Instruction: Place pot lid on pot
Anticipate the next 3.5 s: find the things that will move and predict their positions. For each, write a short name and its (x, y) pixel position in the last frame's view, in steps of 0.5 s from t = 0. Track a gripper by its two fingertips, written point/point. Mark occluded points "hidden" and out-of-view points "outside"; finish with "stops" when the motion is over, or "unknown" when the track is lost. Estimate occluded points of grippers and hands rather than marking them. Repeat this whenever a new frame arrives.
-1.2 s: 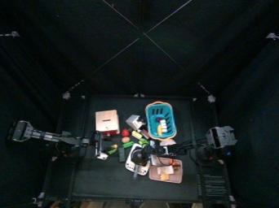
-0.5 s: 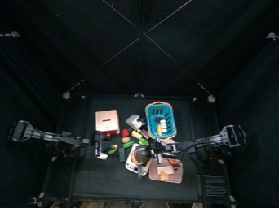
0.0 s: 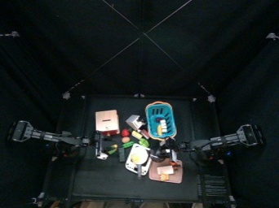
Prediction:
dark round pot lid: (158, 154) (160, 153) (163, 151) (165, 150) (168, 148) stops
robot's right gripper: (159, 156)/(159, 149) (165, 152)/(166, 145) (168, 148)/(168, 141) stops

